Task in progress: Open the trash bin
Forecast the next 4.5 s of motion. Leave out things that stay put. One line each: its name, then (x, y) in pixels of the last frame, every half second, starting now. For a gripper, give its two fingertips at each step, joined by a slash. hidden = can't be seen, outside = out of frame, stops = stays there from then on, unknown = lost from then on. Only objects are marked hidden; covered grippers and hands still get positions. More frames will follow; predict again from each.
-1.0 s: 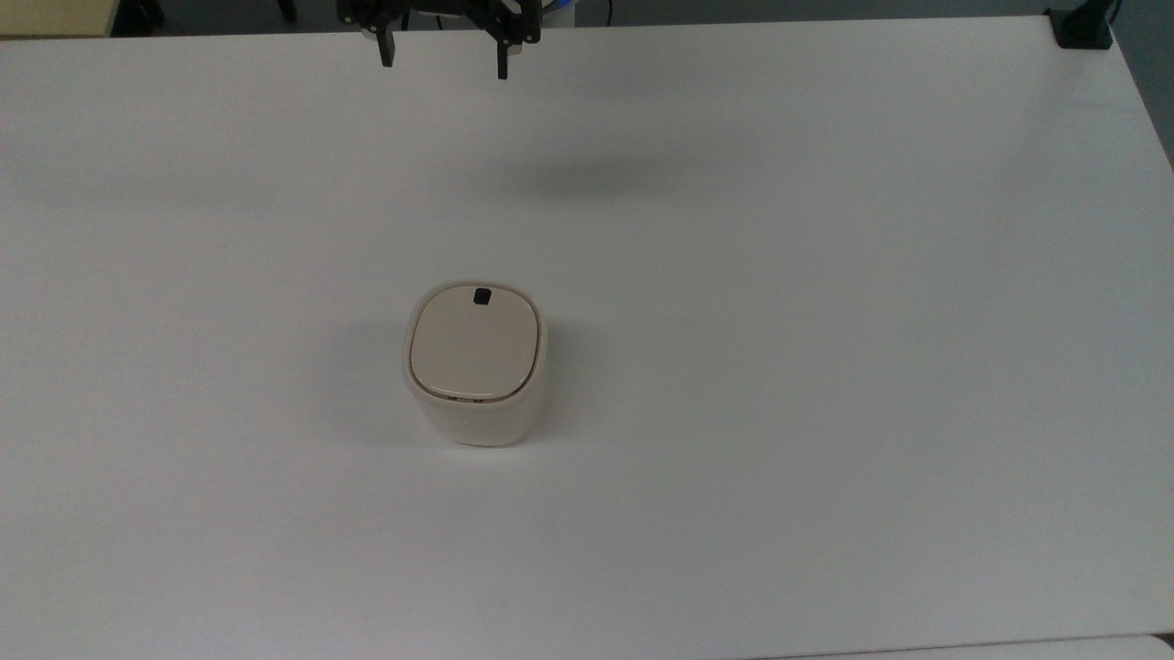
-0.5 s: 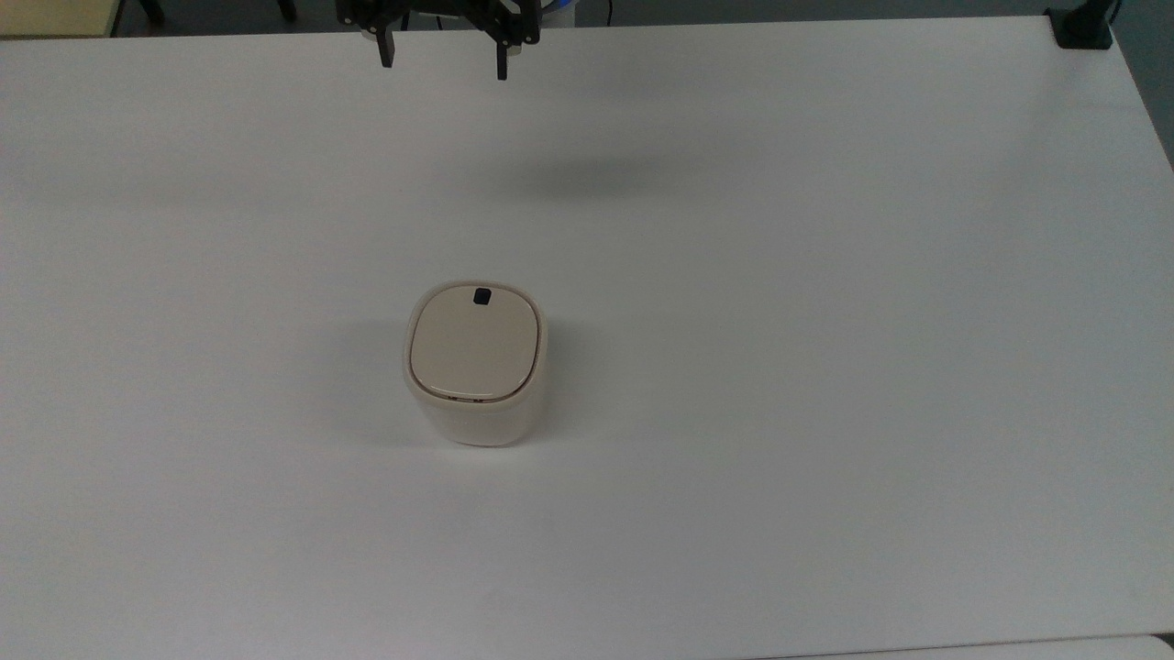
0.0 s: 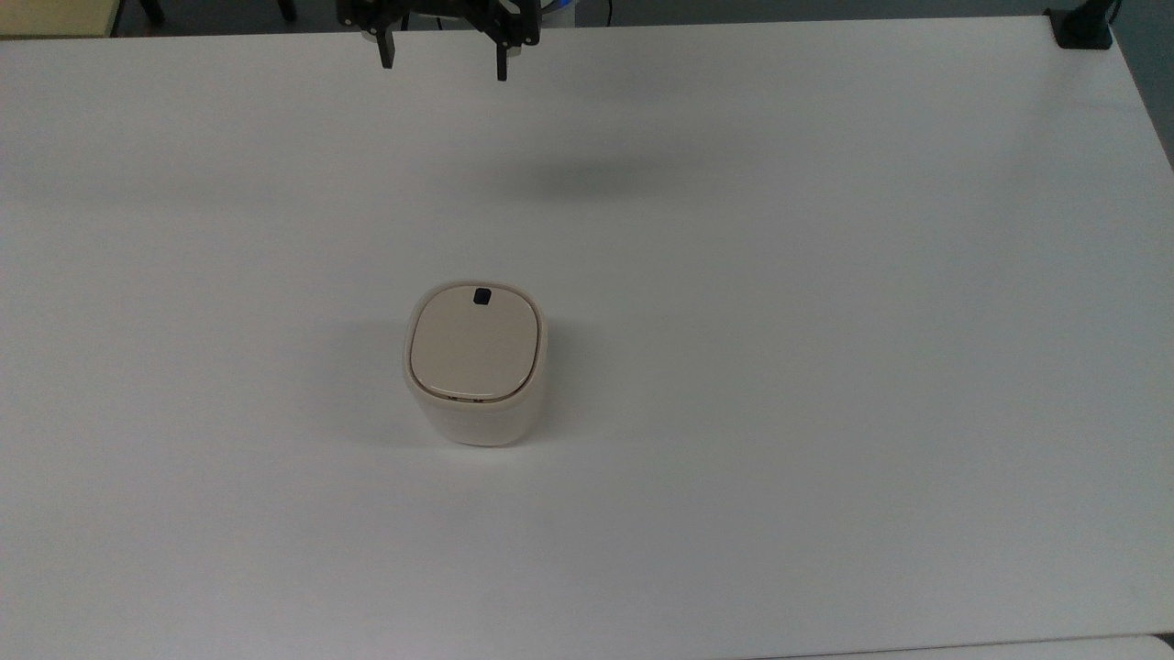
black robot gripper: (387, 66)/(503, 79) (398, 74)/(488, 84) (439, 102)/(454, 105) (446, 185)/(455, 187) (466, 266)/(475, 266) (490, 305)/(499, 305) (492, 310)/(499, 312) (492, 312)/(499, 313) (477, 270)/(486, 271) (435, 115)/(446, 117)

